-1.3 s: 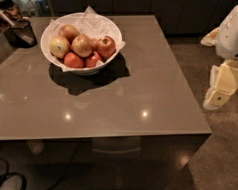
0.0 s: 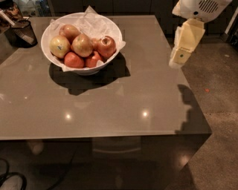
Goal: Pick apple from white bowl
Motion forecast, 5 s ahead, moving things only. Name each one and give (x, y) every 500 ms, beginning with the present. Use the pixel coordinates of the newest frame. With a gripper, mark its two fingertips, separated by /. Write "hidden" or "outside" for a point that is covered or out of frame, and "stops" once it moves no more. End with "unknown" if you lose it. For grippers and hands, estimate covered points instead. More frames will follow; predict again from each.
robot gripper with cream fingers: (174, 66)/(174, 13) (155, 52)/(158, 4) (143, 42)/(147, 0) (127, 41)/(131, 0) (109, 38)/(114, 0) (105, 41)/(110, 1) (101, 44)/(107, 5) (101, 46)/(106, 10) (102, 50)/(108, 16) (102, 51)/(108, 18) (103, 51)/(109, 19)

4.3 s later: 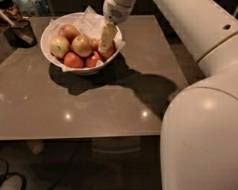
red apple: (106, 47) (106, 47) (106, 47) (106, 47) (106, 47) (106, 47) (106, 47) (106, 47) (106, 47) (107, 44) (106, 32)
robot gripper with cream fingers: (102, 51)/(108, 18) (103, 51)/(108, 19) (103, 52)/(109, 20) (103, 53)/(108, 22) (103, 56)/(108, 25) (103, 57)/(108, 28) (103, 58)/(108, 32) (103, 57)/(108, 36) (103, 56)/(108, 37) (104, 53)/(109, 35) (102, 41)/(108, 24)

